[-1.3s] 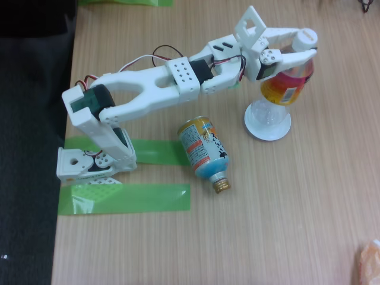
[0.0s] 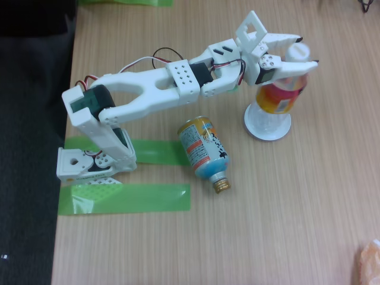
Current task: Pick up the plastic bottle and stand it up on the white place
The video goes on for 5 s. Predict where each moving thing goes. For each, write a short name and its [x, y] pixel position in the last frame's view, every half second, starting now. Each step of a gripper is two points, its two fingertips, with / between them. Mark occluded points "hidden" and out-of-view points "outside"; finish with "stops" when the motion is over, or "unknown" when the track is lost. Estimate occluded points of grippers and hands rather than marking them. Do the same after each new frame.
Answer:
gripper: [305, 39]/[317, 48] [305, 39]/[318, 49] [305, 40]/[317, 49] [288, 46]/[300, 56] [272, 49]/[284, 59] [255, 59]/[257, 63] [205, 62]/[185, 45] [193, 76]/[176, 49] [168, 65]/[148, 39] [174, 71]/[148, 53] [89, 67]/[61, 65]

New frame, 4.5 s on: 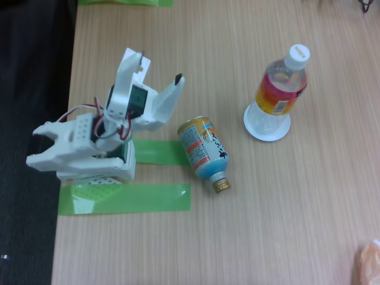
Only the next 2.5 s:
gripper: [174, 71]/[148, 53] [89, 67]/[61, 65] [51, 70]/[51, 70] [31, 74]/[31, 74] [25, 76]/[25, 76] [25, 76]/[25, 76]

